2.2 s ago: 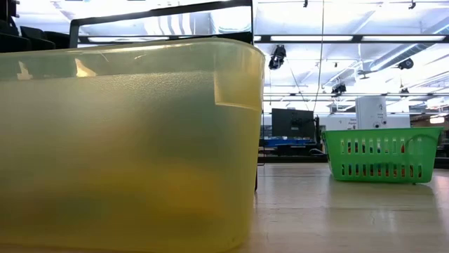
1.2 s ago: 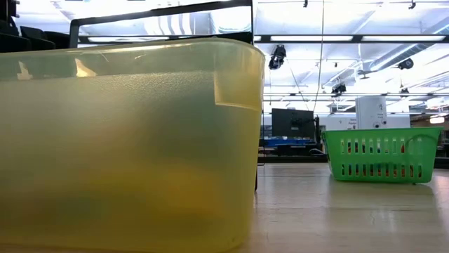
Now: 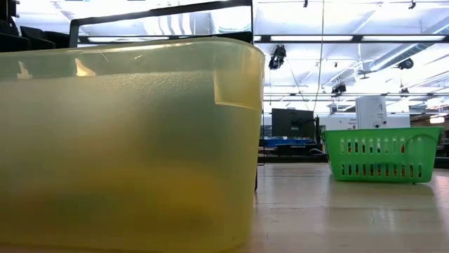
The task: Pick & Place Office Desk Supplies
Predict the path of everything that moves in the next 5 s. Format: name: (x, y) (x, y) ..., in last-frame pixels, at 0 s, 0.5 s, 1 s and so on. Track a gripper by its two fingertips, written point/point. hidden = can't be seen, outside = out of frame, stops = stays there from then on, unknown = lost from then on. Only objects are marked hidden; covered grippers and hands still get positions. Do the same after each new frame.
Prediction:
yellow Crayola paint tube: hidden hidden (265, 4) (251, 13) (244, 8) (191, 9) (137, 10) (146, 35) (127, 159) (118, 188) (118, 188)
black wire hanging file rack: (166, 103) (166, 103) (166, 103) (166, 103) (166, 103) (155, 101) (144, 100) stops
robot's right gripper: outside outside outside outside/(239, 14) outside/(231, 4) outside outside (143, 34)/(154, 56) (157, 48)/(174, 84) outside/(185, 38) outside

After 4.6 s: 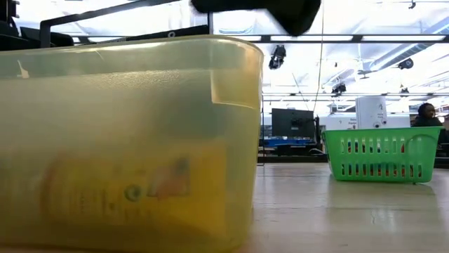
black wire hanging file rack: (142, 100) (142, 100) (140, 101) (140, 102) (140, 102) (139, 100) (155, 95) (211, 95) (226, 100) stops
robot's right gripper: outside/(194, 16) outside (197, 8)/(213, 15) outside/(224, 1) (186, 21)/(203, 27) (189, 28)/(195, 30) (208, 24)/(211, 25) (274, 30)/(276, 31) (282, 36)/(284, 37) (281, 35)/(285, 37) (287, 6)/(295, 18)

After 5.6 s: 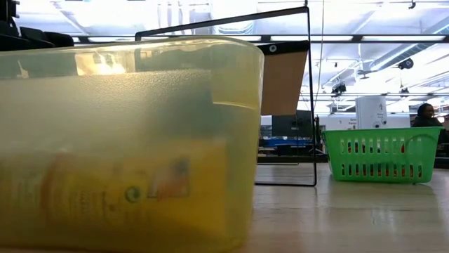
robot's left gripper: (50, 35)/(26, 32) (50, 35)/(26, 32) (50, 35)/(25, 32) (50, 35)/(25, 32) (50, 35)/(25, 32) (50, 35)/(26, 32) (50, 35)/(26, 32) (50, 35)/(25, 32) (50, 35)/(26, 32) (51, 35)/(27, 32) (88, 3)/outside
robot's right gripper: outside outside/(417, 1) outside outside outside (377, 2)/(363, 14) (356, 49)/(347, 57) (357, 46)/(347, 52) stops

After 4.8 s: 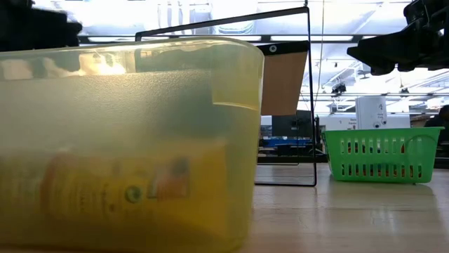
robot's left gripper: (79, 17)/(63, 9) (107, 21)/(103, 13) (84, 60)/(86, 53) (107, 93)/(112, 88) (122, 130)/(128, 127) (118, 137)/(131, 136) (114, 154)/(125, 155) (117, 158)/(124, 158) (122, 155)/(123, 155) (111, 146)/(112, 146) (98, 102)/(100, 102)

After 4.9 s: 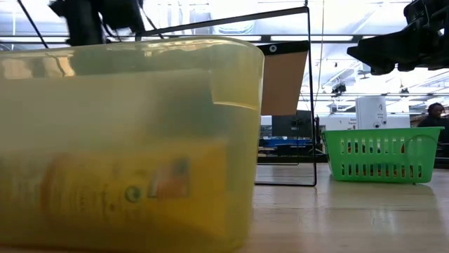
robot's left gripper: (108, 109)/(110, 109) (59, 88)/(62, 86) (49, 128)/(54, 127) (49, 137)/(55, 136) (49, 131)/(66, 128) (88, 88)/(102, 84) (83, 103)/(95, 104) (78, 133)/(89, 135) (66, 149)/(76, 151) (64, 150)/(74, 153) (68, 149)/(76, 151)

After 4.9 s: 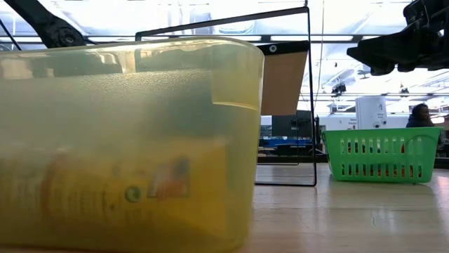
robot's left gripper: (70, 149)/(78, 151) (60, 156)/(70, 157) (61, 158)/(71, 158) (66, 159)/(76, 158) (72, 158)/(81, 157) (88, 148)/(97, 147) (77, 151)/(87, 150) (80, 159)/(90, 157) (79, 160)/(84, 160) (83, 158)/(84, 158) (89, 151)/(90, 151)

